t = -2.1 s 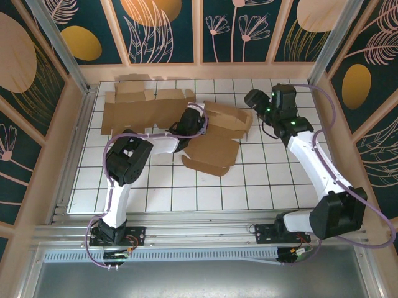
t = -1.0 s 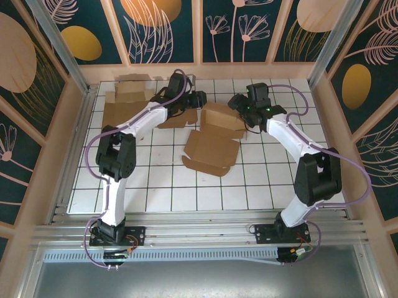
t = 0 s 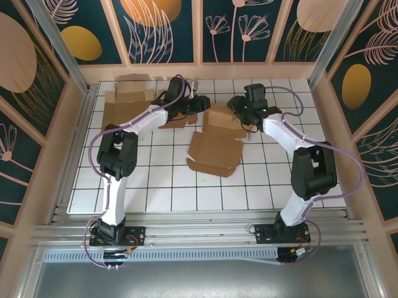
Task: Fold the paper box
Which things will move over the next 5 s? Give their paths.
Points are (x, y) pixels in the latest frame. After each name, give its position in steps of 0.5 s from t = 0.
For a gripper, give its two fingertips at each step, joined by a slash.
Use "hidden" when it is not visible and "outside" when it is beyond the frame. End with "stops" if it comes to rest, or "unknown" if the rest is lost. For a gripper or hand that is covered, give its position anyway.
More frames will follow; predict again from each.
robot's right gripper: (231, 105)/(238, 113) (240, 118)/(250, 127) (241, 135)/(248, 142) (242, 130)/(250, 137) (238, 126)/(242, 130) (232, 128)/(237, 132) (247, 122)/(260, 126) (247, 132)/(261, 133) (249, 124)/(258, 126) (249, 126)/(253, 128) (243, 125)/(246, 127)

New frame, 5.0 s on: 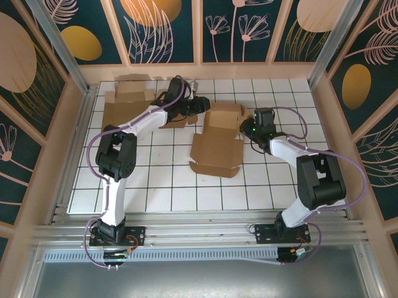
brown cardboard box: (220, 140) (223, 140) (218, 140) (214, 125) (210, 121) (208, 122) (208, 124) (205, 128) (203, 130) stops
robot's left gripper: (204, 108)/(210, 106) (205, 108)/(210, 106) (197, 100)/(205, 99) (207, 127)/(208, 127) (220, 144)/(220, 144) (216, 135)/(216, 135) (219, 145)/(219, 145) (221, 144)/(221, 144) (218, 145)/(218, 145) (197, 118)/(200, 117) (181, 88)/(190, 85)
robot's right gripper: (243, 125)/(246, 127) (238, 124)/(241, 125) (241, 123)/(244, 124) (242, 122)/(243, 122) (240, 123)/(242, 123) (241, 124)/(242, 125) (240, 126)/(241, 127) (230, 123)/(231, 124) (227, 123)/(228, 124) stops

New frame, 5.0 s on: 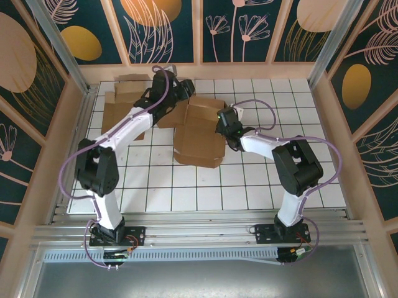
brown cardboard box: (201, 132) (201, 133) (203, 132) (206, 134) (207, 134) (210, 133) (213, 132) (213, 132) (231, 132) (248, 132) (249, 139)
robot's left gripper: (181, 88)/(190, 85) (184, 101)/(192, 98) (187, 103)/(193, 100) (188, 104)/(194, 102) (188, 104)/(194, 102) (188, 105)/(194, 102) (188, 106)/(194, 103) (189, 107)/(195, 104) (188, 107)/(195, 103) (160, 88)/(172, 87) (154, 106)/(167, 108)
robot's right gripper: (225, 124)/(227, 124) (224, 124)/(226, 124) (215, 121)/(218, 122) (208, 125)/(221, 125) (225, 129)/(237, 121) (216, 116)/(224, 109) (220, 107)/(222, 106) (220, 111)/(224, 108) (222, 108)/(223, 108) (239, 101)/(240, 100) (225, 142)/(223, 139)

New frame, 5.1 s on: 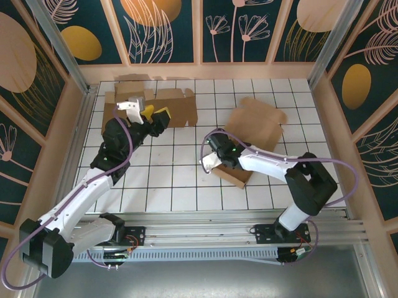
brown cardboard box: (248, 141) (243, 141) (242, 140) (234, 136) (213, 125) (211, 125) (212, 125) (211, 125) (209, 124) (207, 123) (208, 120)
robot's left gripper: (153, 107)/(167, 108) (164, 114)/(175, 118) (194, 133)/(204, 135) (190, 137)/(201, 138) (175, 120)/(187, 119) (180, 107)/(190, 106) (186, 108)/(192, 107) (191, 106)/(191, 106) (188, 104)/(188, 104) stops
robot's right gripper: (223, 151)/(219, 145) (215, 139)/(222, 125) (252, 158)/(266, 164) (248, 159)/(250, 159) (229, 141)/(233, 141) (241, 107)/(254, 110) (235, 107)/(241, 109) (232, 107)/(233, 107) (231, 98)/(250, 89) (227, 87)/(244, 79) (232, 109)/(244, 108)

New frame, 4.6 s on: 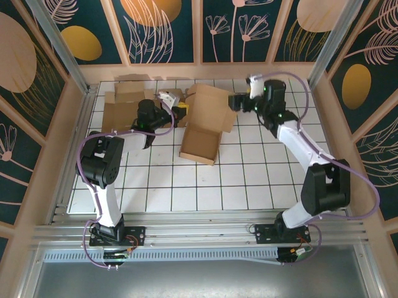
brown cardboard box: (207, 122) (208, 120) (209, 118) (207, 119) (205, 121) (205, 120) (208, 119) (216, 122) (218, 129) (221, 137) (226, 147)
robot's left gripper: (188, 106)/(188, 106) (188, 105)/(188, 105) (182, 101)/(187, 105) (181, 87)/(189, 95) (184, 95)/(189, 101) (185, 98)/(189, 101) (189, 100)/(189, 100) (197, 108)/(197, 108) (199, 113)/(199, 113) (202, 120)/(202, 120) (206, 131)/(208, 131)
robot's right gripper: (230, 96)/(246, 92) (232, 108)/(242, 108) (233, 110)/(233, 110) (231, 108)/(231, 108) (227, 110)/(227, 110) (227, 109)/(227, 109) (228, 105)/(229, 105) (232, 108)/(232, 108) (235, 115)/(235, 115) (238, 122)/(238, 122) (241, 135)/(243, 135)

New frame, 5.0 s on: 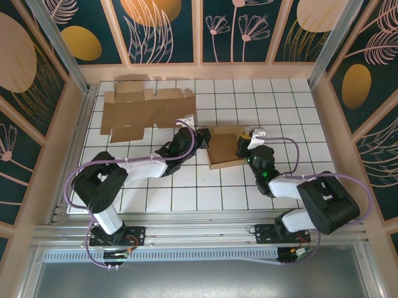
brown cardboard box: (226, 147) (230, 148) (233, 149) (236, 147) (236, 147) (233, 148) stops
robot's left gripper: (206, 131)/(208, 131) (208, 136)/(212, 135) (215, 135)/(218, 134) (217, 133)/(221, 132) (221, 131)/(224, 130) (219, 154)/(223, 153) (214, 152)/(218, 152) (207, 143)/(211, 143) (210, 110)/(218, 109) (209, 145)/(215, 144) (211, 145)/(217, 144)
robot's right gripper: (241, 135)/(243, 135) (244, 138)/(244, 138) (247, 138)/(247, 138) (248, 138)/(248, 138) (251, 138)/(251, 138) (246, 145)/(249, 145) (243, 145)/(254, 144) (243, 137)/(259, 135) (247, 117)/(258, 122) (246, 139)/(254, 146) (242, 144)/(250, 150)

